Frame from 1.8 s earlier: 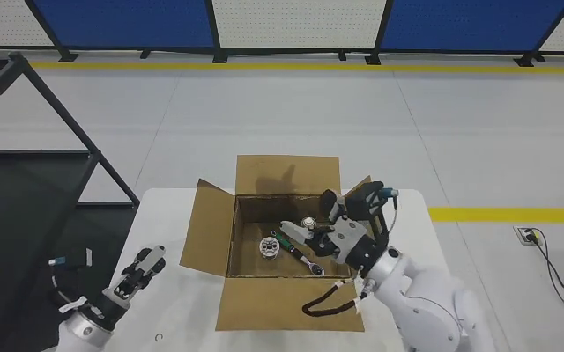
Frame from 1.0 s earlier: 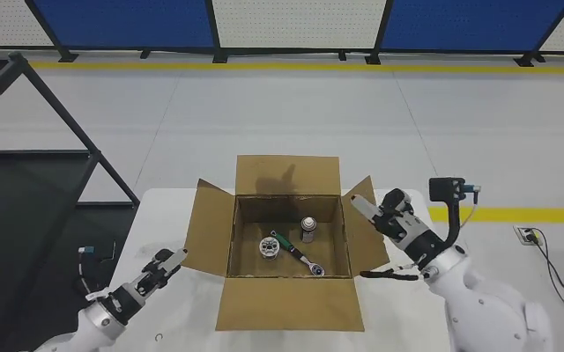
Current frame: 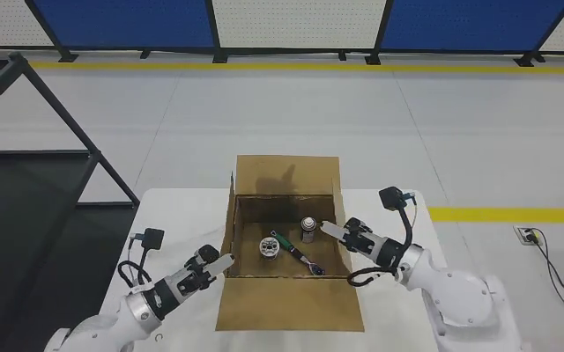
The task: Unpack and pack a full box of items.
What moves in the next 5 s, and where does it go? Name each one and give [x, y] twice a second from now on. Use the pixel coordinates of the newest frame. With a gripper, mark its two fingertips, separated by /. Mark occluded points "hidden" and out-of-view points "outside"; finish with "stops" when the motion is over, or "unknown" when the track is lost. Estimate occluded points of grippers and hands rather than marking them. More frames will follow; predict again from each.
robot's left gripper: [215, 252]/[232, 258] [244, 254]/[267, 256] [241, 254]/[263, 253] [247, 260]/[272, 257] [246, 260]/[272, 256] [244, 255]/[268, 253] [230, 249]/[251, 249] [210, 233]/[229, 225] [190, 202]/[213, 192] [190, 202]/[213, 192] [209, 183]/[229, 174]
robot's right gripper: [322, 225]/[347, 227] [296, 223]/[320, 230] [296, 227]/[320, 236] [294, 235]/[318, 243] [293, 236]/[319, 245] [298, 233]/[320, 239] [310, 240]/[325, 240] [333, 245]/[339, 249] [382, 265]/[385, 282] [382, 265]/[385, 282] [379, 289]/[381, 311]

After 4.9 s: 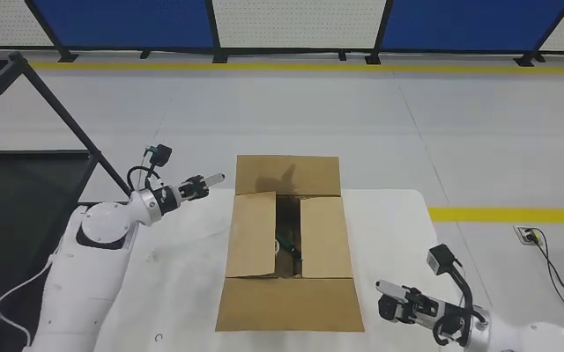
robot's left gripper: [204, 185]/[223, 176] [225, 182]/[248, 176] [224, 177]/[249, 170] [232, 180]/[257, 174] [234, 175]/[255, 174] [234, 172]/[251, 184] [238, 180]/[253, 200] [243, 190]/[255, 215] [242, 198]/[251, 223] [235, 194]/[240, 215] [237, 198]/[244, 218]
robot's right gripper: [378, 284]/[381, 304] [379, 290]/[377, 316] [378, 285]/[375, 314] [379, 295]/[379, 329] [358, 299]/[366, 337] [343, 294]/[352, 333] [347, 271]/[341, 310] [349, 238]/[331, 273] [337, 203]/[327, 238] [337, 198]/[332, 233] [339, 200]/[333, 235]

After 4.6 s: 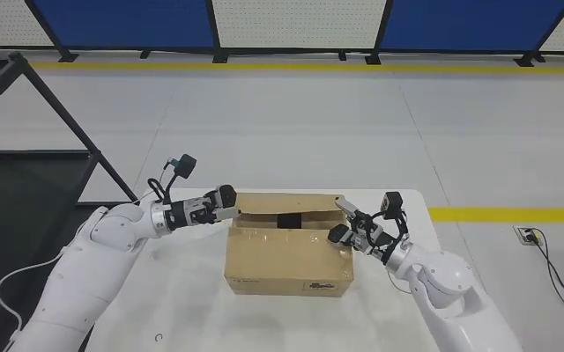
robot's left gripper: [234, 192]/[239, 212] [238, 203]/[245, 223] [239, 213]/[250, 232] [239, 211]/[249, 231] [229, 193]/[235, 207] [227, 189]/[231, 202] [206, 189]/[206, 193] [189, 220]/[178, 222] [188, 245]/[174, 240] [191, 269]/[175, 249] [199, 260]/[187, 233]

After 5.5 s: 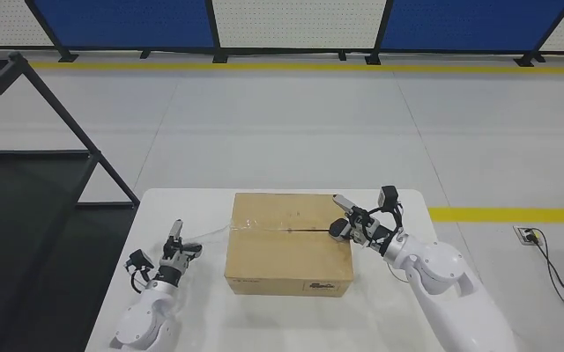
clear packing tape strip: [193, 241] [194, 240] [194, 232] [195, 222] [195, 217] [196, 214] [201, 207] [208, 202] [216, 197] [234, 198] [253, 200]
robot's left gripper: [195, 246]/[177, 220] [202, 245]/[188, 218] [189, 230]/[168, 206] [183, 213]/[156, 195] [173, 207]/[143, 194] [174, 200]/[145, 188] [191, 193]/[171, 182] [213, 189]/[204, 179] [238, 191]/[235, 184] [260, 193]/[264, 186] [279, 199]/[288, 192]

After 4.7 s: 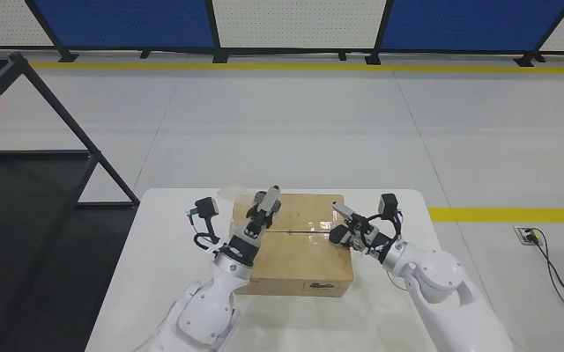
clear packing tape strip: [241, 198] [261, 202] [284, 224] [285, 225] [287, 228] stops
robot's left gripper: [269, 196]/[275, 188] [286, 201]/[298, 193] [300, 205]/[316, 198] [301, 203]/[316, 196] [266, 208]/[271, 196] [250, 213]/[254, 193] [250, 226]/[260, 197] [248, 237]/[254, 199] [248, 237]/[251, 198] stops
robot's right gripper: [335, 202]/[333, 234] [336, 202]/[334, 234] [338, 202]/[336, 235] [341, 202]/[337, 235] [343, 203]/[339, 235] [344, 203]/[341, 235] [342, 203]/[339, 235] [341, 201]/[339, 234] [353, 202]/[349, 234] [361, 200]/[360, 235] [340, 188]/[337, 222]

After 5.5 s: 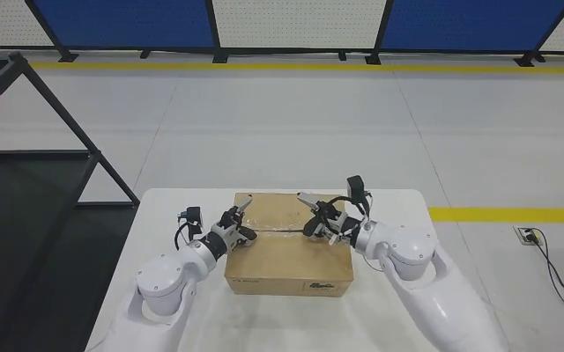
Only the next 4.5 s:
robot's left gripper: [249, 234]/[249, 194] [249, 233]/[249, 193] [248, 232]/[248, 193] [247, 232]/[246, 193] [246, 230]/[242, 191] [215, 216]/[184, 181] [209, 219]/[177, 186] [185, 227]/[145, 198] [191, 224]/[153, 194] [202, 220]/[167, 187]
robot's right gripper: [299, 193]/[308, 227] [307, 197]/[316, 231] [335, 193]/[338, 229] [356, 191]/[353, 228] [307, 195]/[315, 229] [286, 189]/[294, 222] [265, 193]/[275, 225] [226, 194]/[247, 225] [228, 195]/[248, 227] [251, 195]/[266, 227]

